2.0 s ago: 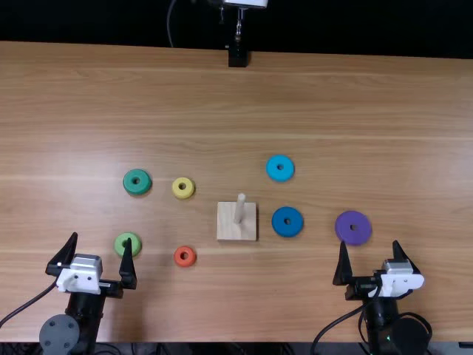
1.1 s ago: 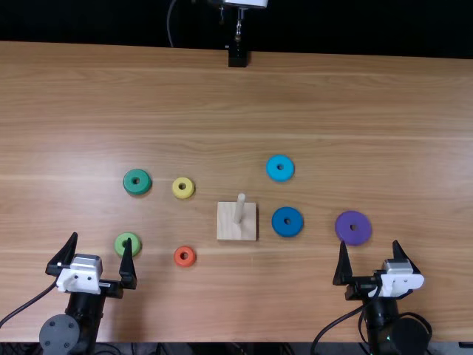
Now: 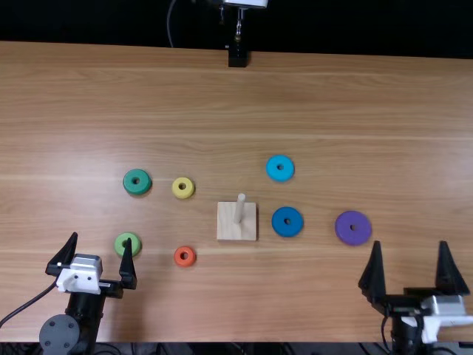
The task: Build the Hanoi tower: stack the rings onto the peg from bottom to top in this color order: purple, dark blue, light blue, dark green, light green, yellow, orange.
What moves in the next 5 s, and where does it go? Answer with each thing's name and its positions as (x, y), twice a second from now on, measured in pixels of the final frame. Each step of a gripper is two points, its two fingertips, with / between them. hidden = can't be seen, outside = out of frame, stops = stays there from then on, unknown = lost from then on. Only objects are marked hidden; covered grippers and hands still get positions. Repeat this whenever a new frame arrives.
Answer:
robot's right gripper: (380, 242)/(444, 241) (380, 186)/(443, 185) (348, 171)/(398, 170) (332, 209)/(375, 210) (340, 222)/(383, 226) (344, 214)/(387, 218) (338, 221)/(380, 225) (331, 215)/(373, 218) (329, 221)/(370, 224) (333, 221)/(366, 224) (331, 231)/(366, 233)

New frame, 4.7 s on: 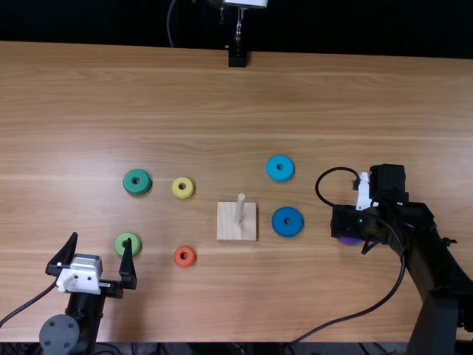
purple ring: (352, 228) hidden hidden hidden (269, 185) (250, 190) (243, 192) (237, 191) (237, 192) (237, 192) hidden
robot's right gripper: (332, 221)/(366, 224) (328, 228)/(363, 229) (315, 212)/(354, 207) (286, 188)/(326, 175) (246, 192)/(284, 172) (229, 200)/(265, 178) (225, 201)/(260, 178) (215, 200)/(250, 177) stops

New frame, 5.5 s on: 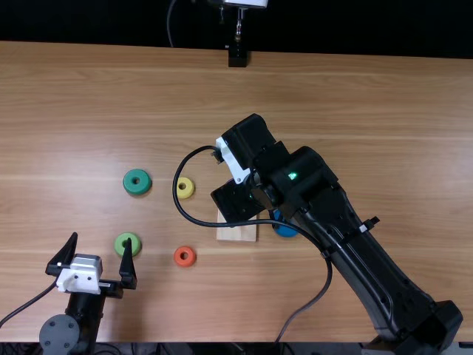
robot's right gripper: (219, 206)/(253, 182) (221, 205)/(260, 178) (259, 162)/(305, 145) (273, 198)/(316, 184) (270, 201)/(313, 196) (271, 207)/(313, 203) (268, 209)/(309, 204) (265, 217)/(306, 212) (265, 221)/(306, 215) (268, 228)/(306, 222) (270, 223)/(301, 219)

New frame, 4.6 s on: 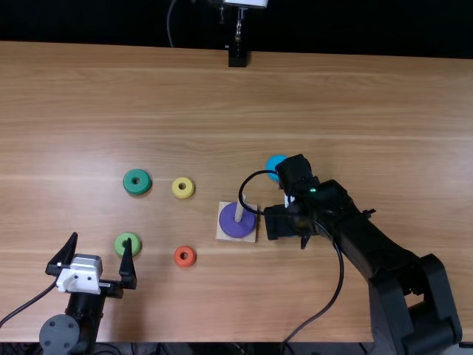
dark blue ring: hidden hidden (287, 211) (290, 202) (294, 192) (275, 190) (256, 188) (244, 187) hidden hidden hidden
robot's right gripper: (269, 227)/(305, 222) (271, 223)/(301, 219) (268, 216)/(297, 211) (270, 207)/(300, 203) (274, 193)/(307, 188) (264, 175)/(299, 168) (235, 189)/(269, 177) (224, 197)/(258, 182) (223, 197)/(257, 182) (222, 198)/(255, 184) (223, 201)/(256, 187)

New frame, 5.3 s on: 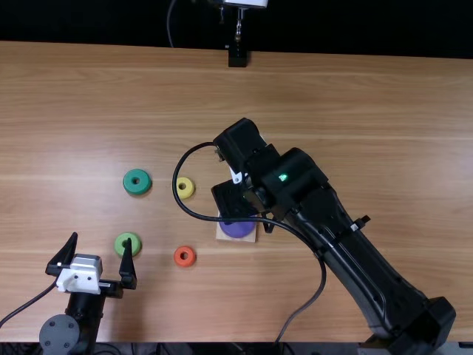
robot's right gripper: (220, 204)/(253, 189) (223, 202)/(261, 185) (224, 184)/(268, 167) (244, 145)/(290, 137) (243, 147)/(286, 141) (250, 161)/(291, 157) (256, 165)/(296, 162) (257, 165)/(295, 162) (261, 165)/(291, 163) stops

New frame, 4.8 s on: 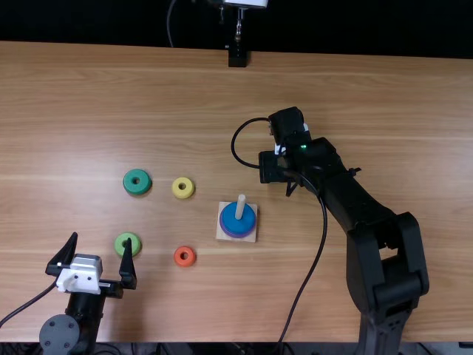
light blue ring: hidden hidden hidden (273, 159) (252, 175) (239, 183) (239, 186) (240, 188) (241, 191) (241, 192) (239, 210)
robot's right gripper: (263, 167)/(289, 165) (266, 157)/(293, 155) (275, 152)/(305, 149) (256, 163)/(288, 155) (238, 181)/(269, 169) (224, 191)/(255, 176) (225, 194)/(255, 179) (226, 199)/(256, 184) (227, 200)/(257, 186) (226, 200)/(256, 185) (222, 204)/(262, 183)

